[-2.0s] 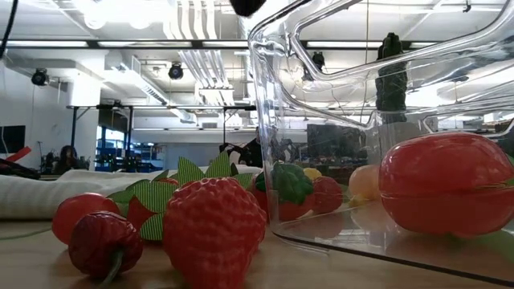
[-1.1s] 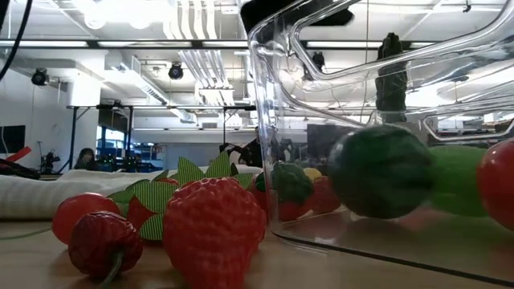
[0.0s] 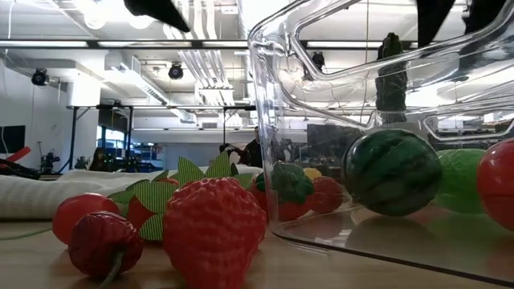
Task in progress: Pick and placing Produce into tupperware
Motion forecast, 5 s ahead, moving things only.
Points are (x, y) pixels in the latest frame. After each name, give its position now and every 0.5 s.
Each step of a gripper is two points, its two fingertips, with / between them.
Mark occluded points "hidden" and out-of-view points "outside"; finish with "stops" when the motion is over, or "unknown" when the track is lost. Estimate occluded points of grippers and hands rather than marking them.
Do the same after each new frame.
clear plastic container: (418, 132) (418, 132) (418, 132) (416, 132) (414, 132) (411, 133) (408, 133) (415, 120) (416, 116) (402, 140) (402, 140)
green striped toy watermelon: (393, 172) (395, 172) (395, 172) (395, 172) (393, 172) (391, 172) (391, 172) (393, 162) (399, 156) (402, 172) (402, 172)
light green toy vegetable: (463, 181) (463, 181) (463, 181) (463, 181) (463, 181) (463, 181) (463, 181) (470, 174) (491, 170) (508, 181) (509, 181)
red toy strawberry: (214, 228) (214, 228) (214, 228) (214, 228) (214, 228) (214, 228) (214, 228) (214, 228) (185, 230) (147, 232) (154, 233)
dark red toy cherry with stem: (105, 245) (105, 245) (105, 245) (105, 245) (105, 245) (105, 245) (105, 245) (105, 245) (91, 246) (71, 247) (71, 247)
toy strawberry with broad leaves: (154, 209) (154, 209) (154, 209) (154, 209) (154, 209) (154, 209) (154, 209) (154, 209) (148, 209) (138, 209) (138, 209)
robot's left gripper: (188, 33)/(196, 5) (149, 65)/(159, 42) (140, 73)/(150, 52) (140, 75)/(151, 54) (140, 75)/(151, 53) (141, 77)/(152, 56) (143, 76)/(154, 54) (143, 77)/(154, 56) (143, 80)/(154, 60) (144, 82)/(156, 63) (145, 84)/(157, 65)
robot's right gripper: (424, 53)/(460, 65) (447, 124)/(494, 128) (461, 146)/(508, 149) (481, 160)/outside (480, 173)/(512, 181) (473, 180)/(486, 188) (471, 184)/(477, 190) (450, 184)/(456, 187) (460, 185)/(468, 190) (445, 150)/(446, 158) (502, 140)/(496, 151)

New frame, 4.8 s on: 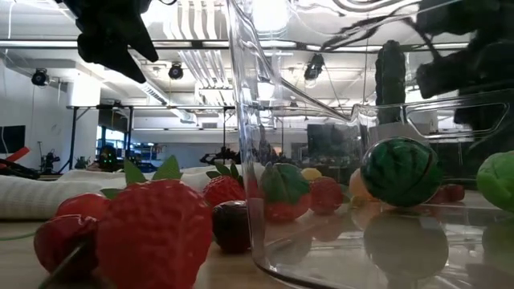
clear plastic container: (402, 140) (402, 140) (402, 140) (404, 141) (412, 142) (419, 143) stops
green striped toy watermelon: (402, 172) (402, 172) (402, 172) (409, 172) (427, 171) (446, 171) (453, 171) stops
robot's left gripper: (145, 82)/(156, 63) (146, 91)/(159, 75) (152, 89)/(166, 70) (153, 89)/(166, 71) (152, 89)/(164, 72) (152, 89)/(164, 73) (152, 89)/(164, 73) (152, 90)/(165, 73) (152, 90)/(165, 73) (149, 92)/(161, 77) (144, 95)/(155, 82)
robot's right gripper: (494, 154)/(488, 161) (464, 113)/(463, 129) (410, 95)/(413, 110) (342, 92)/(347, 109) (397, 98)/(397, 118) (400, 82)/(401, 98) (399, 19)/(393, 39) (435, 19)/(435, 19) (416, 34)/(416, 34) (359, 55)/(359, 56) (406, 38)/(406, 39)

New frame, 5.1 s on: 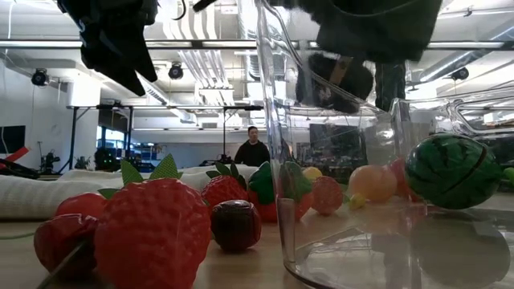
clear plastic container: (422, 143) (395, 144) (381, 144) (383, 144) (376, 148) stops
green striped toy watermelon: (453, 171) (445, 171) (438, 171) (445, 171) (467, 172) (471, 171) stops
red toy strawberry: (153, 233) (153, 233) (153, 233) (153, 233) (141, 233) (123, 233) (117, 233) stops
dark red toy cherry with stem: (71, 247) (71, 247) (71, 247) (71, 247) (69, 247) (61, 248) stops
dark maroon toy cherry: (235, 226) (215, 222) hidden hidden hidden hidden hidden hidden hidden hidden hidden
toy strawberry with broad leaves: (138, 209) (138, 209) (127, 206) (127, 206) (127, 206) hidden hidden hidden hidden hidden hidden
robot's right gripper: (410, 54)/(410, 55) (330, 114)/(329, 115) (317, 59)/(317, 60) (348, 150)/(348, 150) (444, 141)/(444, 141) (443, 116)/(443, 117) (449, 113)/(451, 118) (454, 164)/(455, 166) (469, 179)/(462, 180) (479, 196)/(466, 191) (453, 189)/(438, 184)

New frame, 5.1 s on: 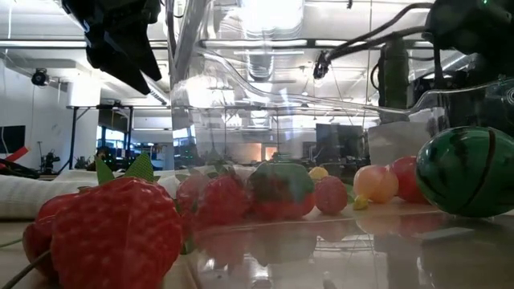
robot's left gripper: (149, 93)/(159, 81) (149, 93)/(158, 82) (149, 93)/(158, 82) (148, 93)/(157, 82) (149, 93)/(158, 82) (150, 93)/(159, 80) (149, 93)/(158, 78) (123, 118)/(149, 116) (131, 162)/(154, 162) (126, 184)/(144, 188) (135, 186)/(148, 189)
robot's right gripper: (453, 190)/(437, 185) (463, 196)/(451, 194) (454, 204)/(447, 202) (456, 202)/(453, 201) (441, 162)/(441, 163) (454, 17)/(449, 31) outside/(506, 62) (445, 39)/(444, 60) (449, 56)/(452, 73) (456, 62)/(458, 78) (460, 73)/(463, 86)

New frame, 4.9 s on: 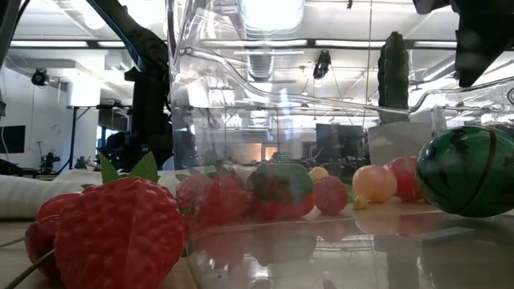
toy strawberry with broad leaves: hidden hidden hidden hidden hidden hidden (380, 228) (395, 220) (393, 222) stops
robot's left gripper: (134, 186)/(147, 189) (138, 187)/(146, 188) (152, 175)/(160, 174) (212, 69)/(216, 55) outside outside outside (148, 82)/(148, 26) (155, 104)/(149, 75) (53, 134)/outside (4, 213)/outside
robot's right gripper: (460, 73)/(463, 86) (460, 73)/(463, 86) (457, 72)/(462, 86) (434, 58)/(449, 71) (474, 26)/(479, 49) (510, 11)/(506, 39) (502, 10)/(500, 39) (503, 22)/(506, 46) (503, 28)/(507, 51) (512, 27)/outside (512, 27)/(512, 50)

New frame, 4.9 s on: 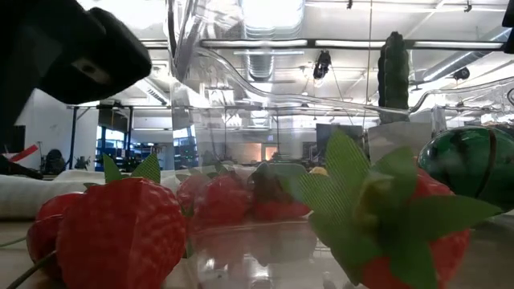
robot's left gripper: outside (72, 211)/outside (100, 207)/outside (101, 214)/(10, 230) (59, 142)/(11, 136) (39, 160)/(7, 166) (28, 158)/(13, 161) (39, 156)/(28, 158) (46, 159)/(36, 163) (45, 163)/(36, 167) (50, 161)/(41, 163)
robot's right gripper: (512, 27)/(512, 50) (512, 27)/(512, 50) (512, 28)/(512, 51) (512, 27)/(512, 51) (492, 91)/(508, 104) (413, 107)/(442, 123) (388, 139)/(435, 155) (365, 164)/(413, 175) (367, 183)/(415, 191) (370, 184)/(408, 190) (346, 161)/(380, 170)

